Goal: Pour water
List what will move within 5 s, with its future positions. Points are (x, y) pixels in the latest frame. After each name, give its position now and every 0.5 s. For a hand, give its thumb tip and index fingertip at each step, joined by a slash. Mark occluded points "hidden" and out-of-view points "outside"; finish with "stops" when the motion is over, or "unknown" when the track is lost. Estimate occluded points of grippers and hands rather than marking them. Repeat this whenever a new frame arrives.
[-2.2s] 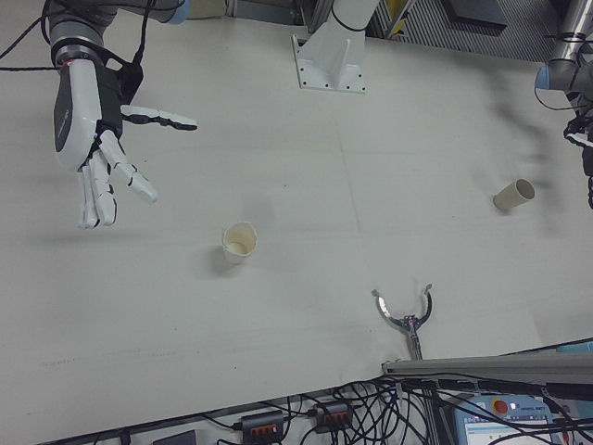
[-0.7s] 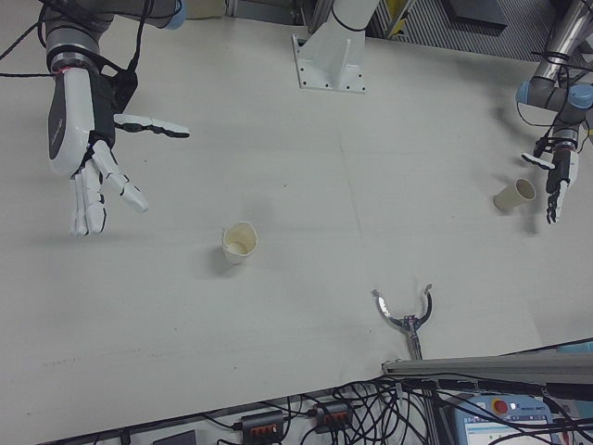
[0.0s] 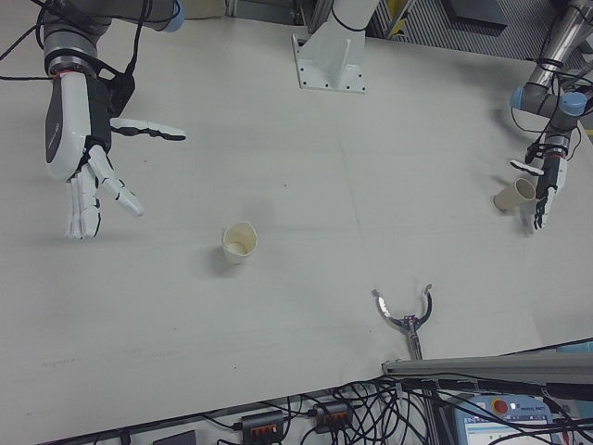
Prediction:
tall beige cup: (513, 195) (513, 194) (513, 194) (513, 191) (518, 188) (524, 185) (530, 181) (535, 176) stops
left robot hand: (185, 135)/(141, 214) (184, 137)/(139, 216) (182, 138)/(137, 217) (182, 139)/(137, 219) (192, 145)/(152, 225) (206, 153)/(174, 234) (223, 168)/(199, 248) (241, 194)/(223, 267) (241, 199)/(222, 268) (246, 206)/(227, 272) (251, 213)/(231, 276)
right robot hand: (511, 162)/(543, 213) (507, 165)/(537, 216) (503, 167)/(531, 218) (501, 171)/(517, 206) (504, 173)/(514, 197) (510, 174)/(519, 195) (515, 173)/(524, 191) (519, 168)/(529, 185) stops

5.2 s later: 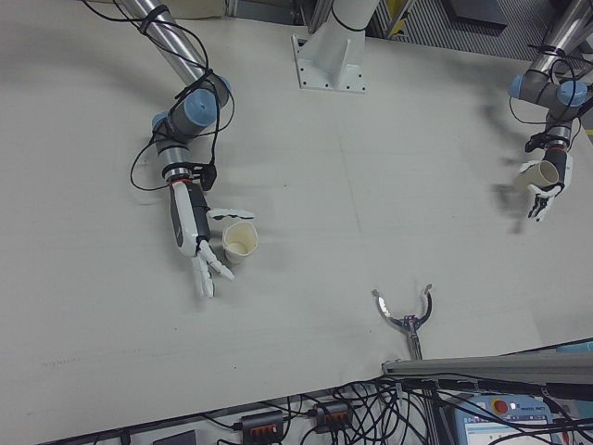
white paper cup: (239, 243) (240, 242) (241, 241) (239, 236) (239, 231) (241, 222) (241, 214) (234, 209) (271, 184) (329, 148) (382, 117)
tall beige cup: (536, 177) (536, 177) (536, 177) (536, 177) (535, 176) (531, 172) (514, 168) (471, 164) hidden hidden hidden
left robot hand: (253, 216)/(233, 278) (257, 216)/(239, 275) (259, 216)/(245, 270) (251, 214)/(248, 255) (245, 210)/(252, 242) (249, 202)/(256, 235) (250, 194)/(256, 229) (243, 188)/(249, 225) (281, 164)/(290, 201) (339, 131)/(354, 167) (393, 101)/(413, 136)
right robot hand: (520, 170)/(529, 186) (520, 170)/(529, 186) (520, 170)/(529, 186) (520, 170)/(529, 186) (519, 169)/(528, 185) (514, 164)/(524, 181) (496, 159)/(505, 176) (454, 154)/(459, 172) (423, 149)/(424, 168) (396, 145)/(394, 165) (372, 141)/(367, 162)

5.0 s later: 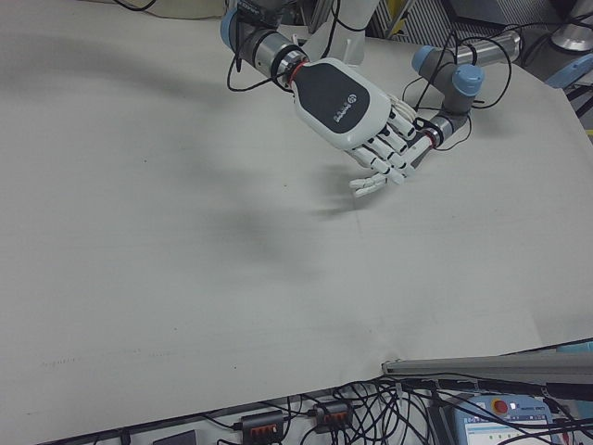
white paper cup: (383, 116) (380, 124) hidden hidden hidden (216, 165) (217, 167) (219, 170) (221, 173) stops
tall beige cup: hidden (376, 151) (376, 151) (412, 162) (469, 179) (526, 197) (553, 206) (558, 210) stops
left robot hand: (393, 100)/(413, 136) (390, 110)/(409, 136) (392, 116)/(413, 135) (359, 123)/(379, 148) (304, 131)/(321, 167) (249, 139)/(264, 186) (226, 144)/(240, 195) (229, 147)/(241, 196) (231, 150)/(242, 198) stops
right robot hand: (372, 141)/(367, 162) (372, 141)/(368, 162) (371, 141)/(367, 162) (404, 153)/(404, 173) (456, 172)/(461, 191) (508, 190)/(518, 208) (534, 200)/(546, 218) (540, 204)/(551, 222) (545, 208)/(556, 225) (551, 202)/(566, 228) (556, 192)/(578, 231)

